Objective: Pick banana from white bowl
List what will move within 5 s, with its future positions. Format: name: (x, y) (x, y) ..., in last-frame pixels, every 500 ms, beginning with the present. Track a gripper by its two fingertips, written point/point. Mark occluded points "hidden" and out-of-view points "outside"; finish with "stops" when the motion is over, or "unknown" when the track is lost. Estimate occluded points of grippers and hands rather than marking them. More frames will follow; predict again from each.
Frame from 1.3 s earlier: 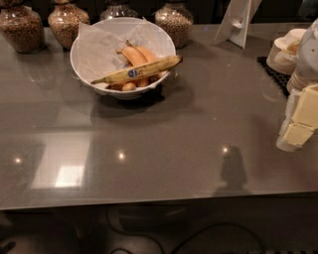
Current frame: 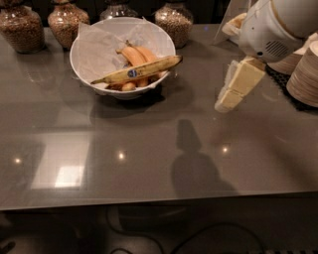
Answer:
robot gripper: (221, 109)/(225, 31) (185, 87)/(193, 10) (172, 80)/(183, 2) (154, 77)/(158, 11) (142, 76)/(142, 24) (136, 77)/(133, 37) (138, 82)/(133, 45) (141, 85)/(135, 51) (142, 86)/(137, 57) (142, 83)/(138, 61) (145, 78)/(140, 58)

